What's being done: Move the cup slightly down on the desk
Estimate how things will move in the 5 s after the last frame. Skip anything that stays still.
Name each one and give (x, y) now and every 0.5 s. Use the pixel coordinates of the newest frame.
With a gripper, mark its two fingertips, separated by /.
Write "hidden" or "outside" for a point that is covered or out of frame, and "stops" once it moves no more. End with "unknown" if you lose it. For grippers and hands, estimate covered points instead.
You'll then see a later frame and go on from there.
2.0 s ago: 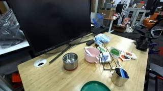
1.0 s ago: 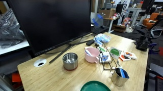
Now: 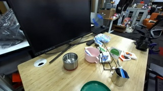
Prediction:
gripper: (123, 11)/(118, 13) (123, 11)/(117, 13) (112, 20)/(107, 24) (100, 28)/(95, 33) (99, 28)/(94, 33) (99, 31)/(93, 36) (91, 42)/(81, 46) (87, 46)/(76, 49) (87, 46)/(76, 49) (85, 53)/(74, 55) (82, 56)/(71, 58)

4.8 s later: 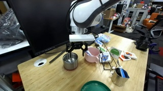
steel cup with red base: (70, 61) (70, 61) (70, 61) (70, 62) (71, 62) (70, 62) (74, 64) (82, 66) (88, 66) (89, 68) (91, 68)
gripper: (82, 56)/(71, 57) (83, 58)/(72, 59) (84, 59)/(73, 60) (81, 60)/(76, 61) (79, 61)/(78, 61) (78, 61)/(77, 61) (80, 60)/(79, 61) (90, 62)/(89, 63) (94, 61)/(93, 62) (96, 62)/(95, 63) (98, 59)/(93, 64)

